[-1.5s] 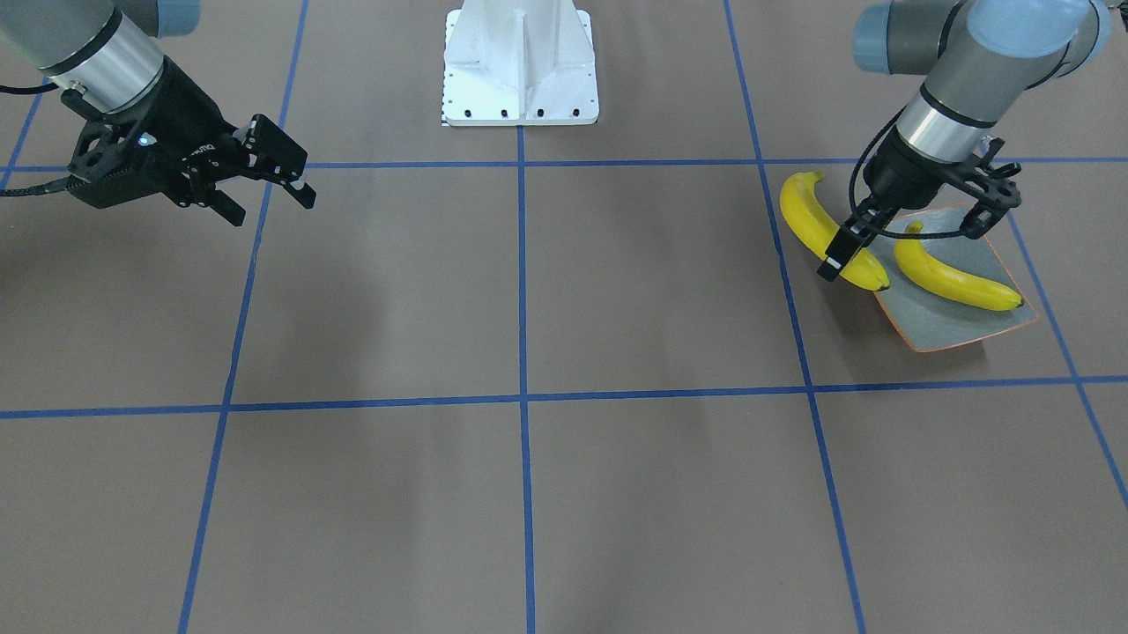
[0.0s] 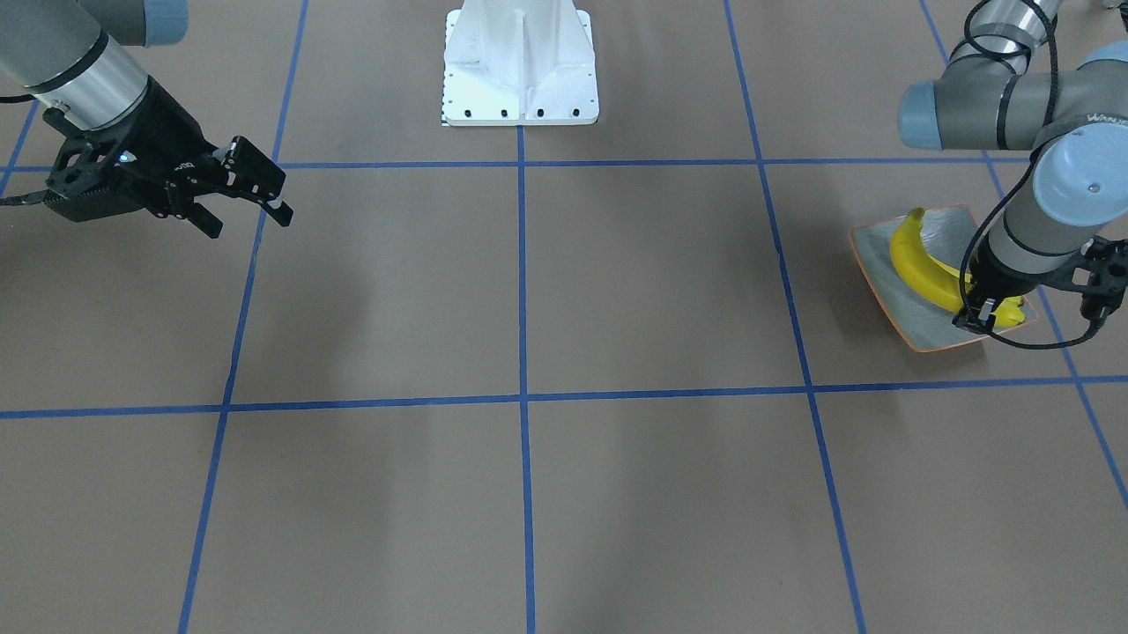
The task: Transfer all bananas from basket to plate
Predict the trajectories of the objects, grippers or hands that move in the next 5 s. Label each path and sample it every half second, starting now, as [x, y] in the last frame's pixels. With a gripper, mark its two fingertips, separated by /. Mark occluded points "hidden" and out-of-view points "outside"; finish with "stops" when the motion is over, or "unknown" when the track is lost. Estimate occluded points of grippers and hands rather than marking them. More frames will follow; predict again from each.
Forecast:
robot's left gripper: [970, 297]/[961, 321] [975, 305]/[966, 329] [978, 311]/[966, 342] [981, 292]/[959, 343] [949, 263]/[923, 308] [929, 228]/[887, 255] [916, 216]/[865, 233] [939, 199]/[875, 201] [978, 192]/[907, 182] [999, 189]/[926, 177] [1000, 188]/[927, 176]
robot's right gripper: [289, 221]/[225, 232] [288, 220]/[224, 232] [286, 216]/[222, 228] [279, 212]/[214, 225] [216, 233]/[152, 238] [79, 272]/[9, 272] outside outside outside stops

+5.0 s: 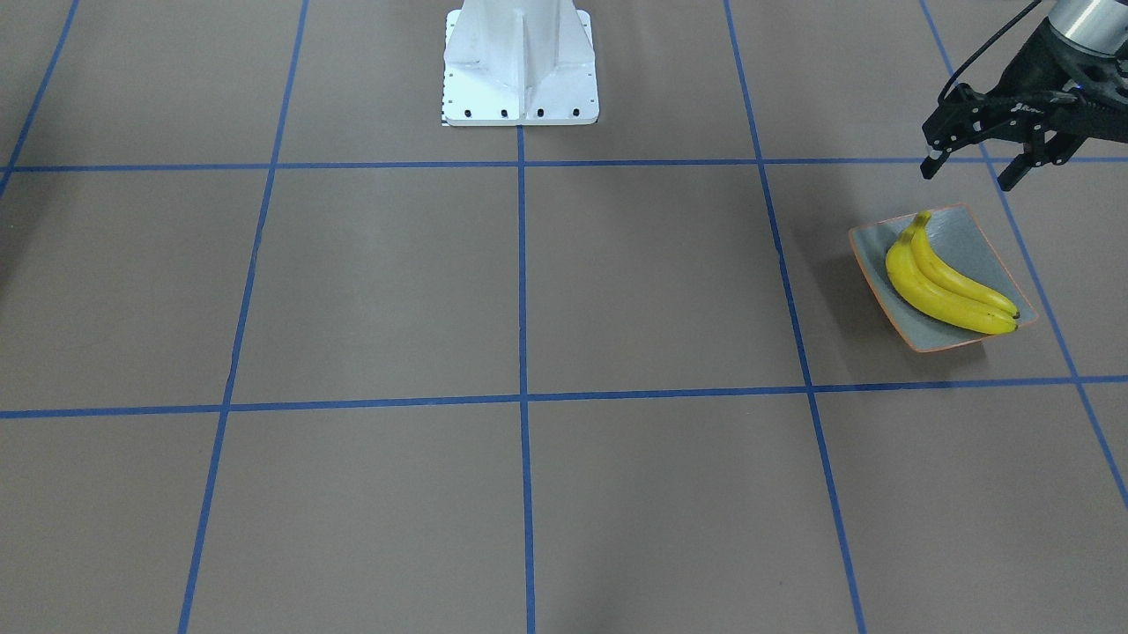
robot's left gripper: [1000, 187]/[927, 176] [998, 183]/[926, 173] [996, 182]/[925, 174] [995, 182]/[924, 174] [993, 182]/[923, 173] [990, 181]/[920, 174] [989, 180]/[919, 173] [981, 174]/[914, 167] [977, 174]/[910, 167] [975, 176]/[908, 169] [967, 181]/[901, 174]

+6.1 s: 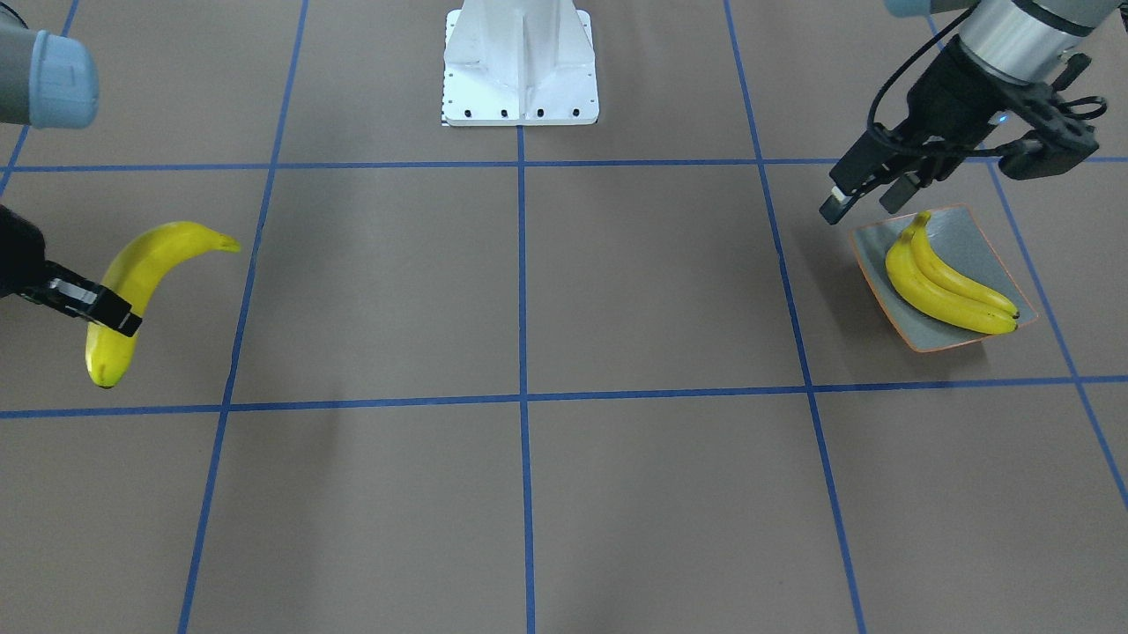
yellow banana: [139, 289] [270, 273] [352, 256] [405, 239] [459, 222] [472, 216] [481, 211] [485, 207] [489, 203] [494, 199] [498, 196]
robot's left gripper: [858, 212]/[803, 223] [738, 206]/[681, 216] [652, 200]/[592, 187] [600, 178]/[542, 145] [563, 159]/[505, 115] [529, 156]/[470, 109] [524, 165]/[465, 118] [515, 172]/[455, 126] [510, 176]/[450, 132] [504, 177]/[452, 138] [490, 172]/[460, 150]
robot's right gripper: [168, 324]/[138, 312] [277, 311]/[248, 300] [376, 281]/[346, 281] [447, 245]/[417, 254] [481, 231]/[450, 245] [491, 226]/[460, 241] [498, 214]/[468, 230] [505, 207]/[474, 223] stops

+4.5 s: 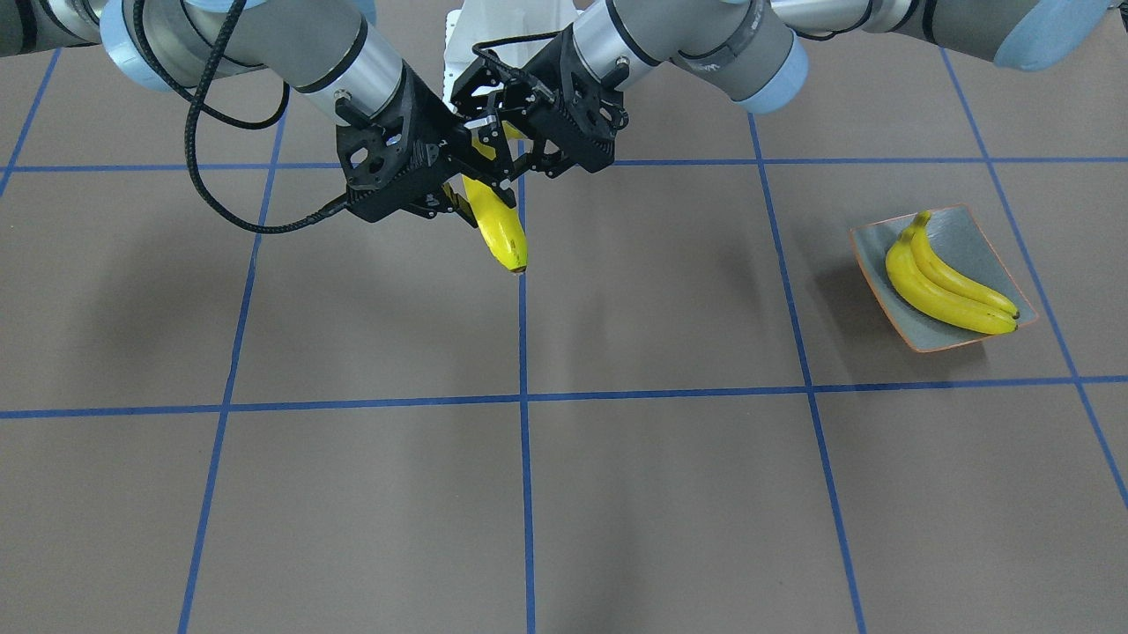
yellow banana: [493, 199] [498, 196] [503, 193] [534, 189] [633, 189] [726, 212] [819, 235] [897, 257] [912, 271] [927, 285] [939, 295]
robot's left gripper: [504, 177]/[452, 138] [491, 172]/[459, 150] [488, 168]/[461, 149] [515, 163]/[489, 144] [625, 173]/[599, 161] [743, 214]/[718, 216] [823, 235]/[799, 246] [863, 245]/[839, 260] [901, 261]/[875, 275] [914, 272]/[888, 286] [922, 279]/[897, 294]
robot's right gripper: [510, 203]/[479, 220] [510, 201]/[480, 218] [518, 187]/[464, 218] [483, 176]/[417, 213] [428, 204]/[364, 233] [405, 226]/[340, 249] [391, 236]/[327, 256] stops

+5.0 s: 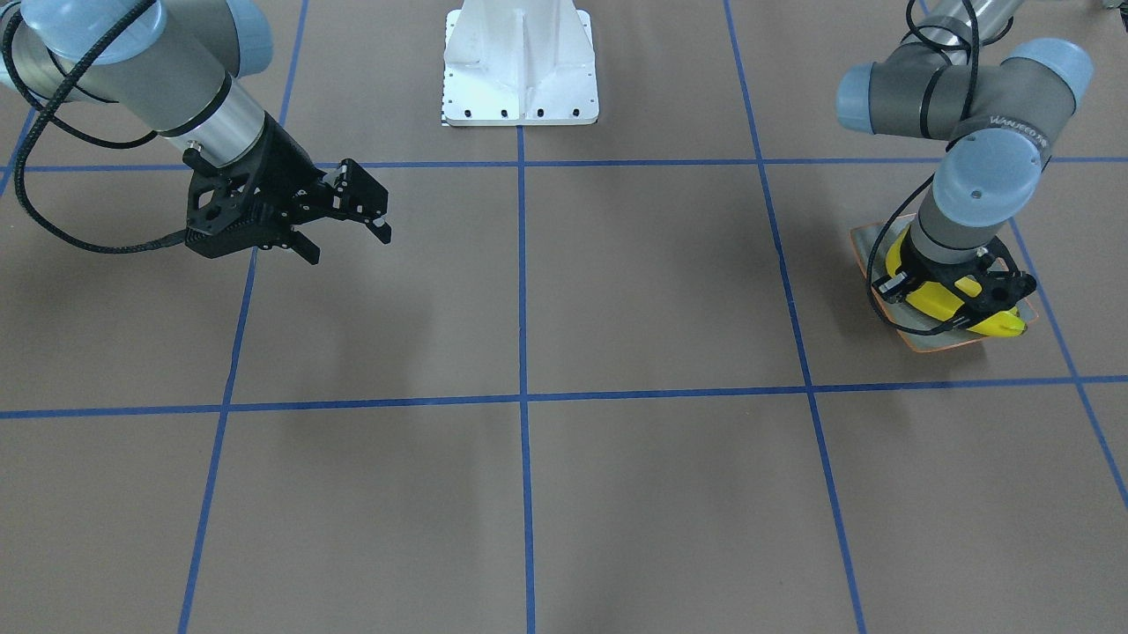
robot's left gripper: [923, 280]/[898, 294] [933, 286]/[909, 300] [943, 281]/[902, 305] [955, 278]/[897, 310] [932, 258]/[870, 282] [904, 218]/[836, 228] [899, 204]/[829, 207] stops
robot's right gripper: [387, 238]/[322, 258] [389, 237]/[324, 256] [390, 235]/[325, 255] [389, 234]/[324, 254] [327, 240]/[262, 254] [158, 273]/[93, 270] outside outside outside outside outside

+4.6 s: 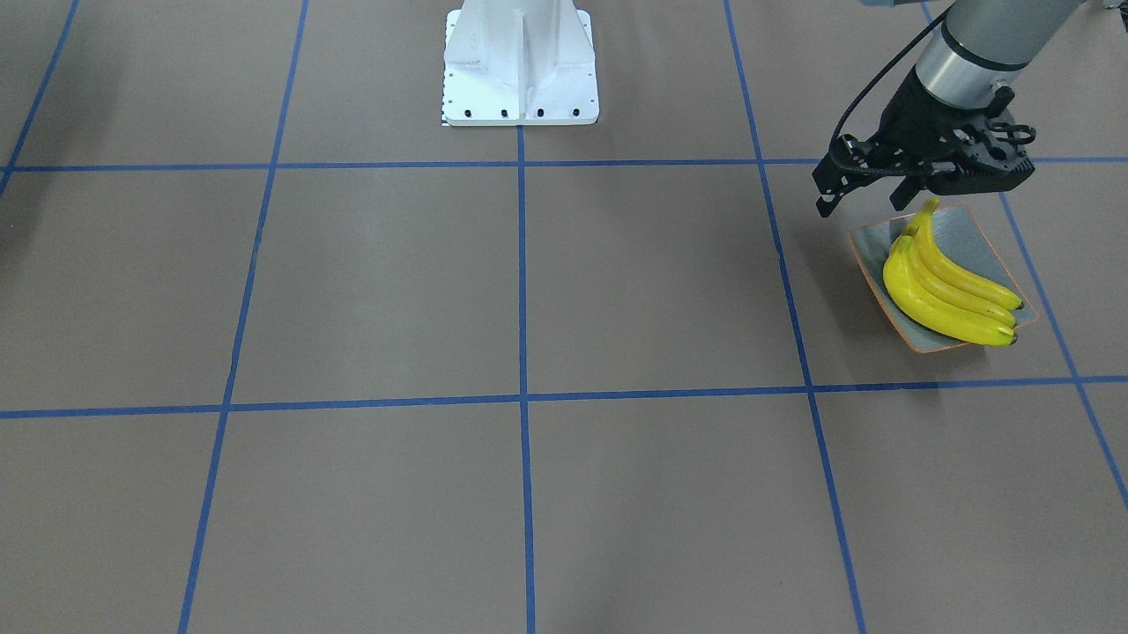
yellow banana: hidden hidden hidden hidden hidden hidden hidden hidden hidden [259, 297] [326, 277]
robot's left gripper: [892, 207]/[823, 212] [891, 207]/[823, 212] [891, 207]/[822, 212] [891, 207]/[822, 211] [891, 205]/[822, 210] [889, 206]/[821, 211] [879, 220]/[812, 223] [831, 227]/[765, 231] [754, 235]/[692, 234] [670, 237]/[607, 233] [588, 263]/[525, 263]
robot's right gripper: outside outside outside outside outside outside outside outside [33, 266]/[6, 275] [266, 243]/[239, 254] [380, 215]/[354, 227]

